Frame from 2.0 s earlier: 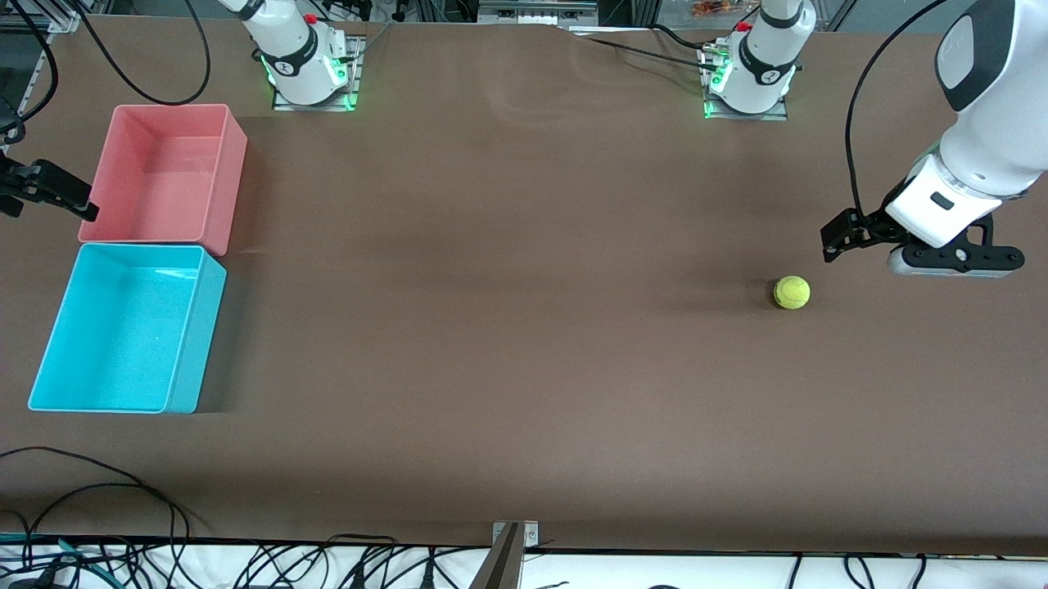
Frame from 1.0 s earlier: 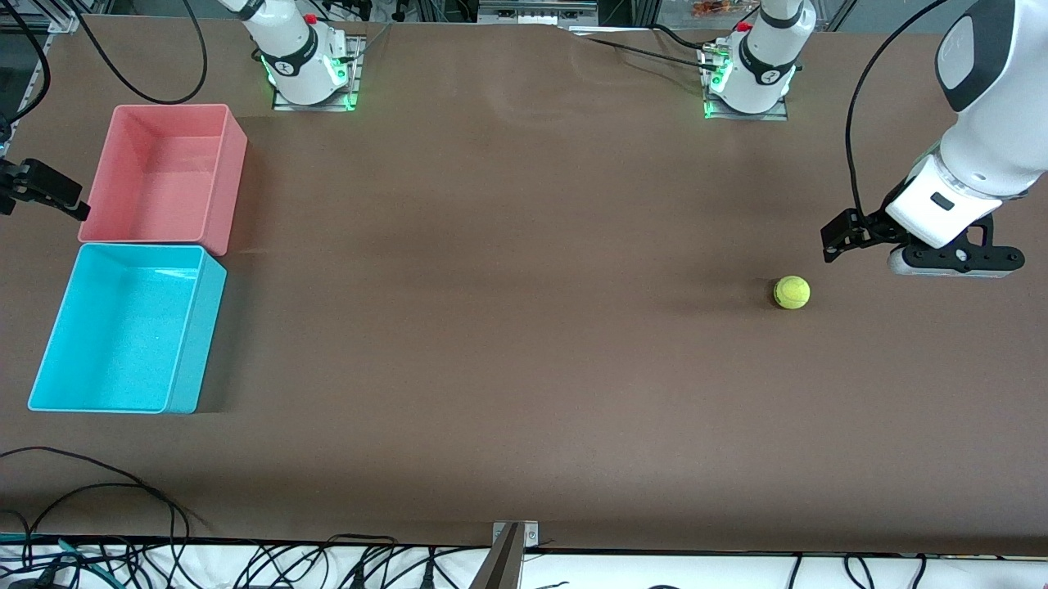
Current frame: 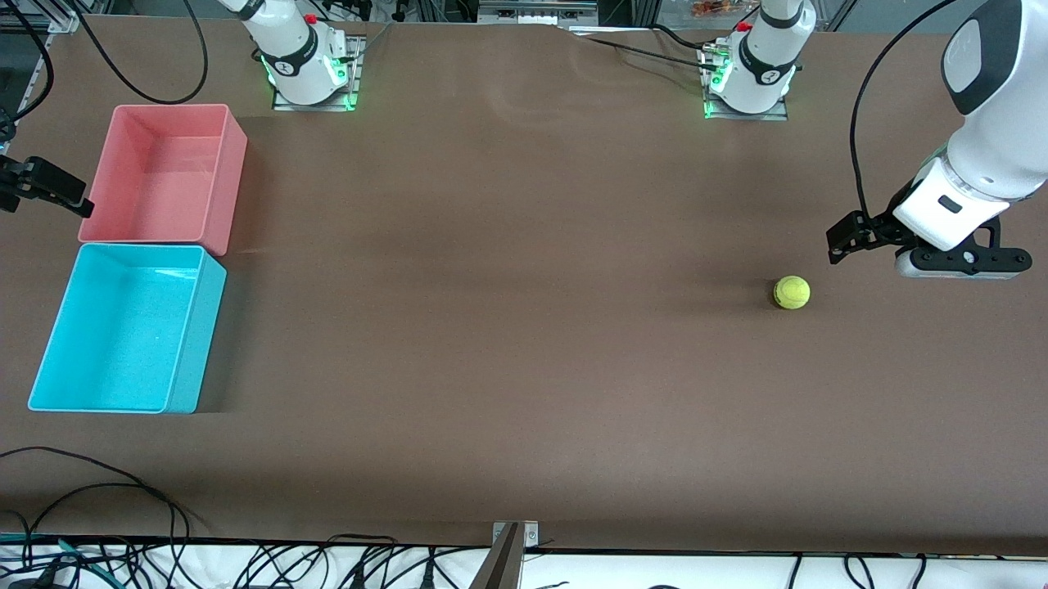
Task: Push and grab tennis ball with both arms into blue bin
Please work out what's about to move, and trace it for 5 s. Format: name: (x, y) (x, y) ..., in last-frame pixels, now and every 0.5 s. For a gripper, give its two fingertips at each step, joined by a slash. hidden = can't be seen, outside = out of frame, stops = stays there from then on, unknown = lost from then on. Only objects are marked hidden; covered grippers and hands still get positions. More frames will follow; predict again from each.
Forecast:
yellow tennis ball: (792, 293) (792, 293) (792, 293) (792, 293) (792, 293) (792, 293) (792, 293) (792, 293) (791, 293) (789, 293) (765, 296)
robot's left gripper: (834, 257)/(896, 259) (840, 259)/(902, 260) (876, 273)/(935, 269) (908, 278)/(934, 272) (925, 280)/(926, 280) (918, 280)/(919, 279) (893, 280)/(893, 280) (848, 282)/(848, 281) (847, 285)/(847, 284) (848, 285)/(848, 285) (787, 291)/(787, 290)

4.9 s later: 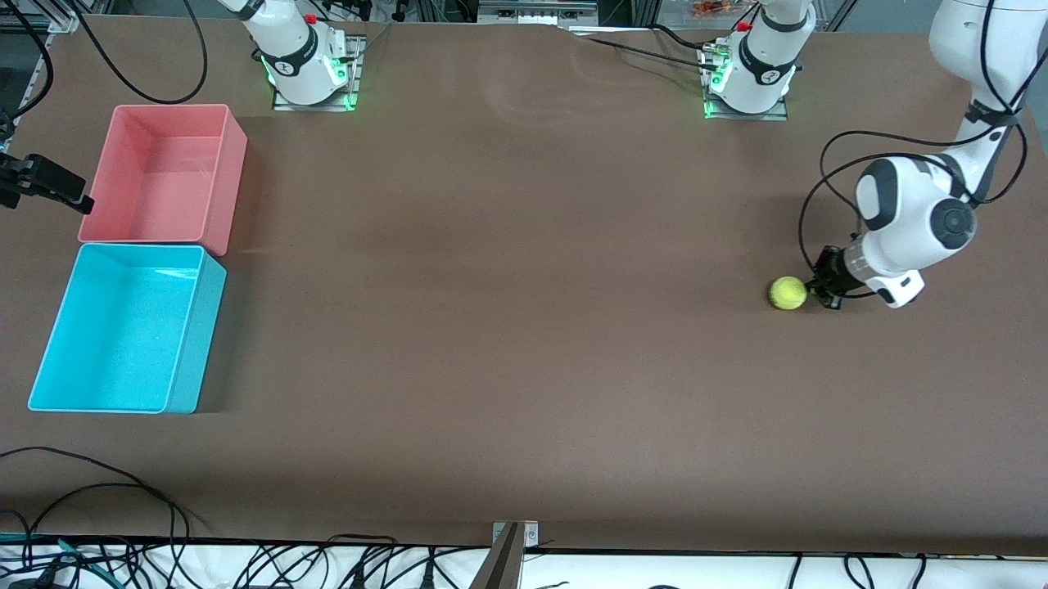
yellow tennis ball: (788, 293) (665, 313) (544, 333) (439, 350) (353, 363) (294, 374) (268, 382) (241, 390) (230, 394) stops
robot's left gripper: (804, 290)/(804, 289) (653, 263)/(653, 263) (679, 254)/(679, 254) (780, 299)/(788, 283) (815, 322)/(845, 290) (842, 328)/(889, 309) (880, 324)/(938, 319) (871, 322)/(933, 323) (863, 299)/(927, 302) (853, 276)/(915, 284) (846, 267)/(909, 277)
robot's right gripper: (19, 202)/(87, 207) (19, 202)/(87, 207) (19, 202)/(87, 207) (49, 212)/(115, 215) (89, 253)/(153, 252) (112, 301)/(174, 299) (151, 365)/(210, 360) (179, 405)/(235, 399) (199, 409)/(251, 403) (195, 404)/(244, 399) (208, 400)/(254, 395)

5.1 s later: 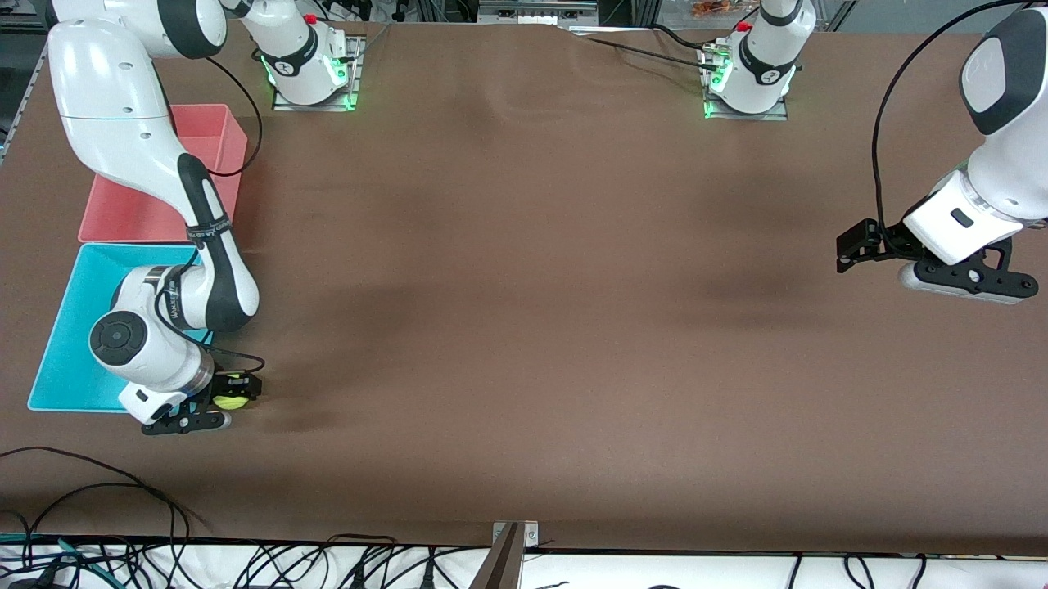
yellow tennis ball: (231, 393) (223, 389) (195, 358) (173, 321) (160, 285) (166, 278) (176, 277) stops
robot's left gripper: (843, 266)/(905, 277) (835, 259)/(898, 272) (838, 250)/(901, 261) (828, 244)/(891, 256) (830, 240)/(894, 253) stops
robot's right gripper: (211, 400)/(253, 396) (214, 401)/(246, 397) (184, 371)/(219, 368) (142, 318)/(176, 315) (146, 290)/(175, 288) (156, 276)/(185, 273) (144, 279)/(185, 275) (118, 286)/(164, 283) (110, 300)/(163, 299) (60, 272)/(123, 270) (51, 232)/(116, 230)

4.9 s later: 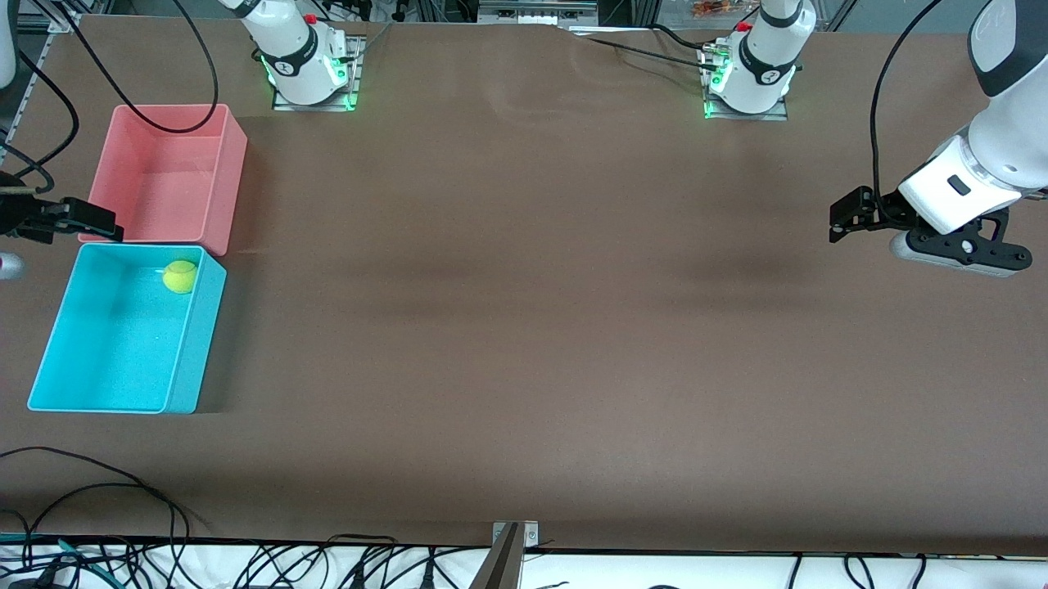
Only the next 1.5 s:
robot's right gripper: (54, 237)/(118, 235) (49, 193)/(114, 194) (65, 195)/(129, 196) (67, 202)/(130, 204)

